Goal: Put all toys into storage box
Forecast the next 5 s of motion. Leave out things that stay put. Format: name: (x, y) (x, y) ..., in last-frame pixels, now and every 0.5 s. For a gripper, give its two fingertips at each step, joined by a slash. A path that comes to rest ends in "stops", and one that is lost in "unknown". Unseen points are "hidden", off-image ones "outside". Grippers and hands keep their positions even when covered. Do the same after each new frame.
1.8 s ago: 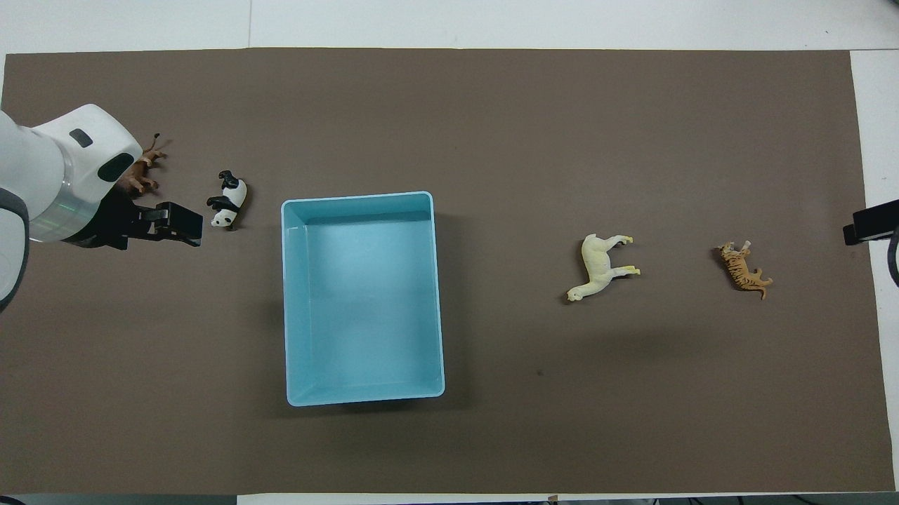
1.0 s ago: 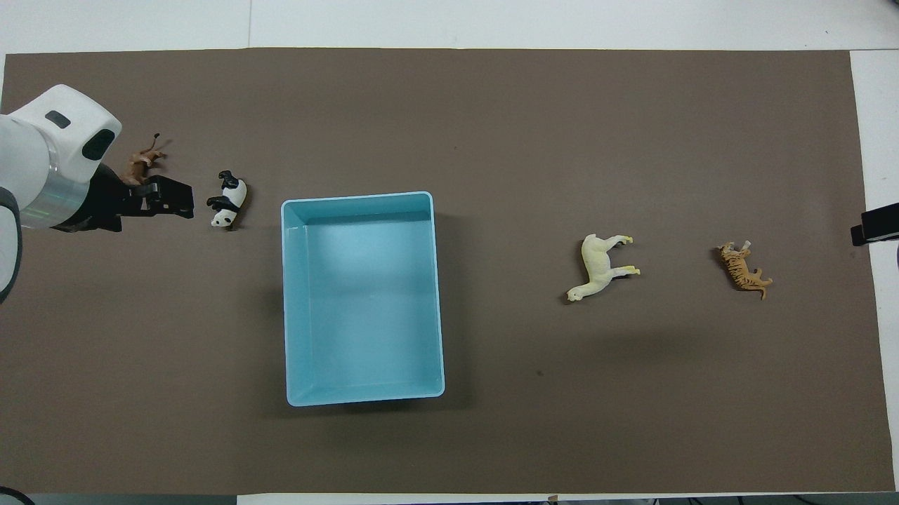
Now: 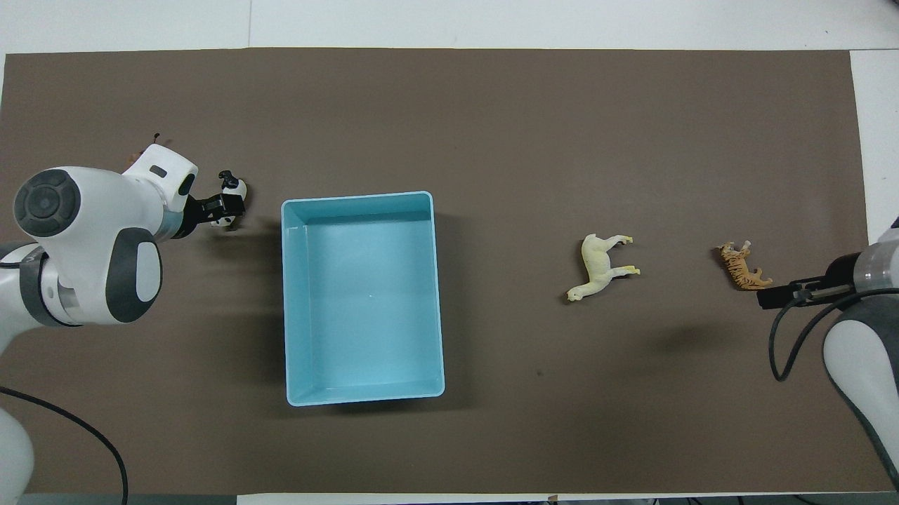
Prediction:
black and white toy panda: (228, 199) (228, 199) (228, 199) (220, 190) (236, 184) (350, 258) (399, 274) (410, 276) (410, 276) hidden (410, 276)
orange toy tiger: (743, 268) (743, 268) (743, 268) (743, 268) (743, 267) (744, 263) (724, 258) (573, 290) hidden hidden (367, 342)
robot's left gripper: (236, 208)/(189, 222) (251, 214)/(205, 226) (247, 213)/(211, 222) (237, 210)/(218, 215) (232, 196)/(211, 205) (342, 251)/(312, 266) (271, 229)/(219, 258) (122, 204)/(69, 226) (77, 193)/(52, 239) (93, 185)/(109, 232) (91, 167)/(115, 212)
robot's right gripper: (821, 287)/(761, 297) (793, 260)/(744, 279) (770, 238)/(725, 262) (755, 240)/(714, 263) (765, 247)/(725, 267) (753, 256)/(730, 266) (732, 256)/(717, 263) (586, 269)/(565, 273) (395, 323)/(374, 325) (392, 325)/(351, 324) (496, 263)/(436, 249)

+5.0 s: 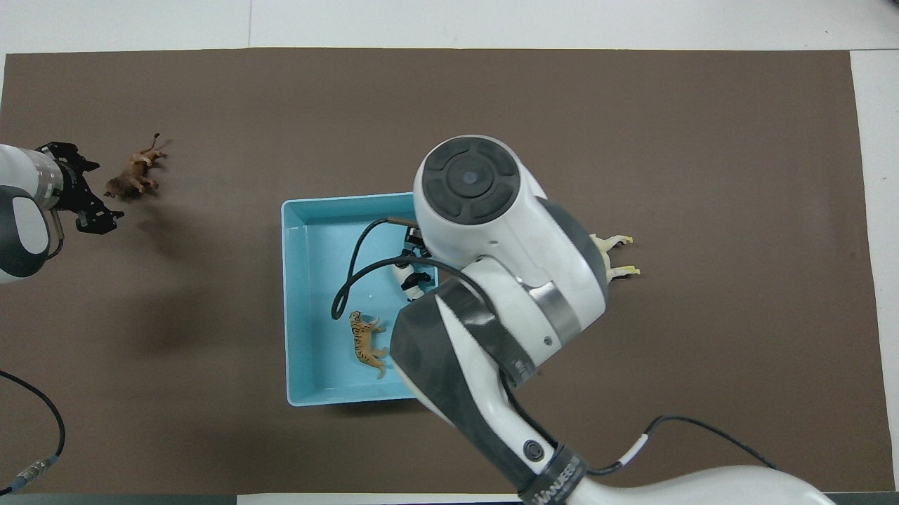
brown toy lion: (136, 173) (136, 173) (136, 173) (136, 173) (191, 187) (315, 226) (371, 262) stops
cream toy horse: (601, 265) hidden hidden (601, 265) (603, 263) (603, 257) (561, 261) hidden hidden hidden (385, 332)
robot's left gripper: (91, 167)/(115, 212) (96, 164)/(117, 210) (113, 167)/(132, 210) (122, 181)/(129, 198) (139, 175)/(143, 196) (305, 226)/(305, 248) (323, 232)/(322, 285) (225, 206)/(199, 261) (198, 217)/(136, 236) (175, 218)/(110, 220) (178, 225)/(112, 222)
robot's right gripper: (496, 263)/(436, 249) (573, 234)/(517, 235) (603, 253)/(552, 260) (619, 246)/(570, 257) (619, 243)/(589, 251) (612, 246)/(589, 253) (573, 239)/(545, 245) (444, 291)/(413, 293) (385, 323)/(357, 327) (404, 312)/(345, 310) (580, 199)/(512, 194)

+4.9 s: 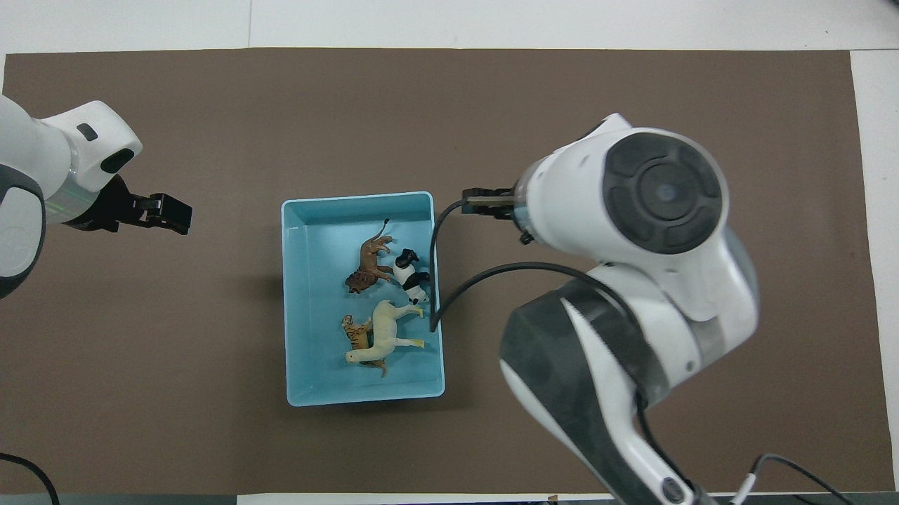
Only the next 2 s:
robot's left gripper: (181, 225)/(115, 224) (166, 218)/(98, 212) (164, 217)/(96, 213) (151, 216)/(81, 212) (148, 215)/(77, 211)
robot's right gripper: (554, 208)/(487, 203) (739, 205)/(666, 205) (876, 228)/(798, 225) outside/(833, 236) outside/(843, 229)

